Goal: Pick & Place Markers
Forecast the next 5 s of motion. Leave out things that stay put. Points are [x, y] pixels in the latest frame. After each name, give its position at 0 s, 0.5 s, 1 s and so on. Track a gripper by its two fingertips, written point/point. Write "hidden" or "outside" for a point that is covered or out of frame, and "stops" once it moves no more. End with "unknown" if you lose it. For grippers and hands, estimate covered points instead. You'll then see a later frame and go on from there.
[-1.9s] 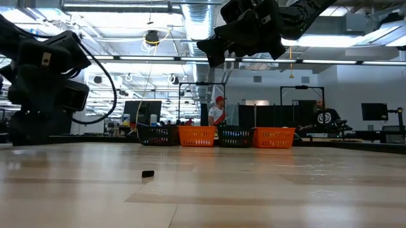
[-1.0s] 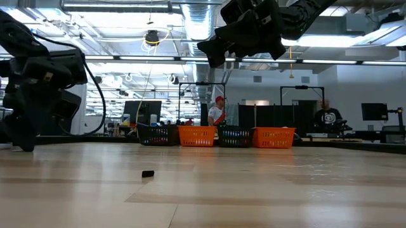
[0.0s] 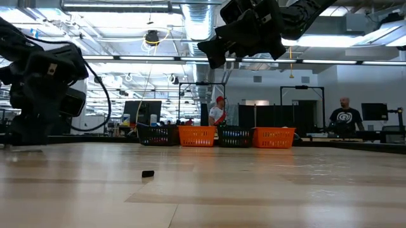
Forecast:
white marker with green cap: [1, 146] [5, 148] [18, 148] [40, 149] [65, 149] [89, 148] [113, 148] [125, 147] [135, 147] [144, 142] [150, 123]
robot's left gripper: [42, 143]/[51, 122] [25, 132]/[35, 107] outside outside [136, 0]/outside [123, 65]/[110, 64] [114, 110]/[97, 114] [129, 130]/[117, 134] [136, 153]/[125, 156] [133, 151]/[132, 152] [134, 151]/[133, 151]
robot's right gripper: [215, 32]/[199, 45] [215, 32]/[198, 45] [215, 31]/[199, 45] [217, 23]/[198, 39] [219, 19]/[200, 37] [218, 45]/[204, 61] [219, 53]/[207, 68] [221, 55]/[208, 71] [227, 61]/[214, 76] stops

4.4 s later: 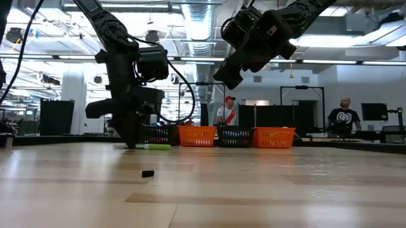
white marker with green cap: [143, 146] [148, 127] [154, 107] [160, 87] [156, 106] [154, 118] hidden hidden hidden hidden hidden
robot's left gripper: [134, 151]/[131, 152] [133, 152]/[132, 152] [145, 120]/[144, 120] [155, 91]/[155, 91] [158, 113]/[159, 113] [158, 113]/[161, 113] [161, 85]/[165, 84] [138, 47]/[138, 40] [119, 68]/[117, 60] [115, 83]/[112, 76] [115, 83]/[113, 76]
robot's right gripper: [228, 62]/[215, 77] [228, 61]/[215, 77] [229, 59]/[216, 76] [229, 58]/[215, 75] [229, 58]/[215, 75] [229, 58]/[215, 75] [224, 51]/[212, 69] outside/[216, 13] outside/[271, 6] outside/[316, 10] [331, 10]/[316, 25]

